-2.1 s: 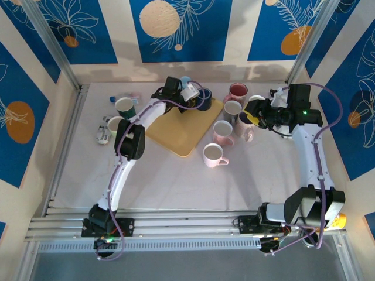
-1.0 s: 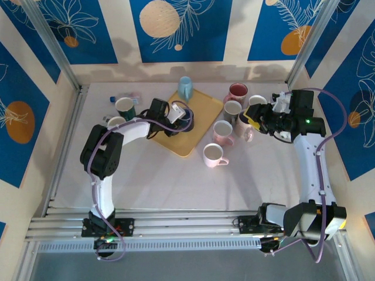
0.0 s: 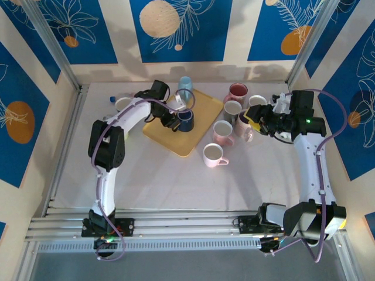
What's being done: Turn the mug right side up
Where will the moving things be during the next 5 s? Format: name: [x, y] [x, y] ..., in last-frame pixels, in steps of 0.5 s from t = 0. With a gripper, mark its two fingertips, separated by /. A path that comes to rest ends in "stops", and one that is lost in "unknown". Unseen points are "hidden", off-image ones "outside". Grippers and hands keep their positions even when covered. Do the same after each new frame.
dark blue mug: [185, 120] [185, 120] [186, 120] [186, 120] [185, 114] [186, 106] [187, 101] [192, 97] [200, 91] [206, 88] [208, 88]
robot's left gripper: [174, 118]/[177, 124] [175, 124]/[178, 128] [178, 124]/[179, 126] [178, 125]/[179, 126] [178, 120]/[179, 121] [182, 115]/[183, 115] [186, 107]/[187, 106] [190, 105]/[191, 104] [203, 98]/[203, 97] [207, 97]/[207, 96] [209, 98]/[210, 97]
robot's right gripper: [245, 115]/[250, 121] [244, 115]/[249, 122] [245, 115]/[249, 122] [246, 115]/[250, 122] [242, 118]/[245, 125] [228, 120]/[229, 128] [210, 123]/[210, 132] [209, 114]/[206, 124] [209, 107]/[205, 117] [217, 102]/[212, 111] [215, 101]/[211, 107]

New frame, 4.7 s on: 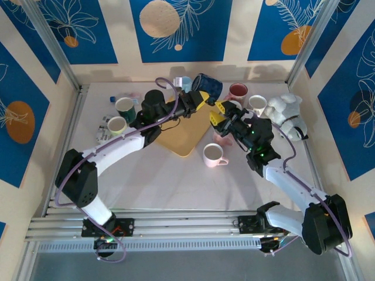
dark blue mug: [207, 88] [208, 88] [208, 88] [216, 89] [239, 99] [262, 110] [267, 120] [271, 129] [269, 128] [266, 132] [266, 132]
robot's left gripper: [208, 97]/[208, 96] [210, 98]/[210, 97] [209, 97]/[210, 97] [203, 101]/[206, 96] [178, 109]/[184, 109] [170, 116]/[178, 121] [170, 124]/[178, 128] [170, 124]/[178, 129] [172, 127]/[180, 131] [173, 127]/[181, 132] [169, 124]/[179, 127]
robot's right gripper: [216, 102]/[211, 111] [215, 100]/[212, 105] [215, 100]/[214, 102] [221, 97]/[220, 99] [247, 108]/[248, 109] [264, 122]/[266, 123] [274, 134]/[276, 134] [272, 138]/[274, 139] [270, 137]/[272, 137] [267, 139]/[273, 139] [269, 126]/[281, 127]

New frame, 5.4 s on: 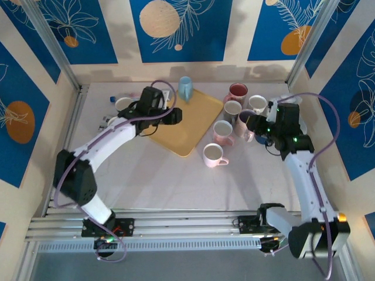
light blue mug: [185, 89] [185, 89] [185, 89] [185, 89] [185, 89] [185, 89] [183, 95] [170, 118] [167, 126] stops
robot's left gripper: [170, 115]/[181, 115] [182, 108]/[192, 107] [180, 100]/[189, 101] [185, 91]/[193, 92] [184, 92]/[189, 92] [187, 91]/[188, 91] [183, 99]/[183, 99] [169, 120]/[169, 120] [162, 127]/[167, 128] [160, 129]/[167, 129] [162, 130]/[169, 130]
robot's right gripper: [251, 121]/[259, 124] [240, 120]/[247, 125] [239, 119]/[246, 123] [240, 114]/[247, 119] [245, 110]/[250, 115] [253, 107]/[257, 113] [254, 107]/[258, 113] [253, 112]/[257, 118] stops

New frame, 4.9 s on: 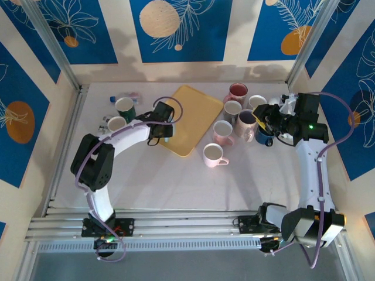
light blue mug: [167, 126] [167, 126] [168, 125] [166, 125] [169, 111] [175, 104] [178, 95] [176, 96] [176, 97] [181, 100] [186, 104]
robot's left gripper: [161, 131]/[169, 131] [162, 133]/[170, 133] [164, 131]/[169, 131] [165, 132]/[167, 131] [168, 119]/[170, 119] [175, 113]/[177, 112] [180, 105]/[180, 104] [177, 104]/[178, 103] [177, 107]/[178, 106] [178, 107]/[178, 106] [171, 116]/[176, 109]
robot's right gripper: [253, 112]/[257, 118] [255, 112]/[259, 118] [255, 112]/[259, 118] [248, 118]/[252, 124] [227, 120]/[229, 127] [213, 120]/[214, 128] [197, 114]/[197, 123] [189, 105]/[189, 113] [184, 107]/[184, 114] [182, 108]/[182, 112] [186, 111]/[186, 112]

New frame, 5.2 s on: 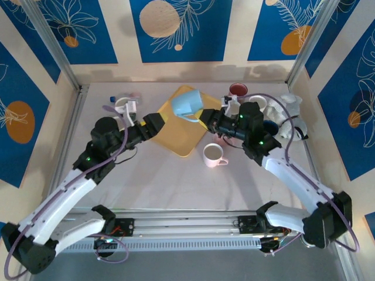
light blue mug: [187, 105] [190, 131] [193, 158] [196, 181] [197, 184] stops
robot's left gripper: [158, 121]/[166, 116] [130, 135]/[148, 134] [126, 143]/[145, 143] [126, 146]/[146, 147] [126, 147]/[146, 147] [126, 147]/[146, 148] [114, 144]/[136, 144] [100, 146]/[121, 144] [109, 136]/[130, 136] stops
robot's right gripper: [196, 115]/[196, 116] [204, 148]/[205, 146] [207, 177]/[207, 175] [209, 182]/[209, 180] [209, 185]/[209, 183] [208, 186]/[209, 176] [211, 156]/[224, 139] [229, 132]/[246, 128] [231, 132]/[248, 128] [233, 131]/[252, 128] [235, 131]/[254, 128]

